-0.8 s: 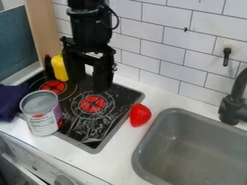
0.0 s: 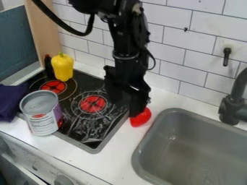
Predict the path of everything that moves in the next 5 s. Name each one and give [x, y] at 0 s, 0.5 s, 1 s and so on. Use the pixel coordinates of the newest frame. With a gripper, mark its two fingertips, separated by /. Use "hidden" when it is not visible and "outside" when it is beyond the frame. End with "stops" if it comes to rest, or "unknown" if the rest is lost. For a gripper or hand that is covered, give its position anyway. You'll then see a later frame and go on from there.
red toy strawberry: [140, 115] [140, 115] [140, 115] [140, 115] [140, 115] [137, 100] [125, 85] [105, 75] [90, 72] [90, 80] [92, 82]
black robot gripper: [113, 102]/[135, 117] [115, 108]/[136, 122] [118, 114]/[138, 128] [122, 116]/[141, 128] [127, 115]/[144, 125] [124, 100]/[143, 111] [111, 85]/[130, 95] [92, 76]/[110, 84] [78, 73]/[95, 80] [78, 80]/[95, 88] [78, 82]/[97, 90]

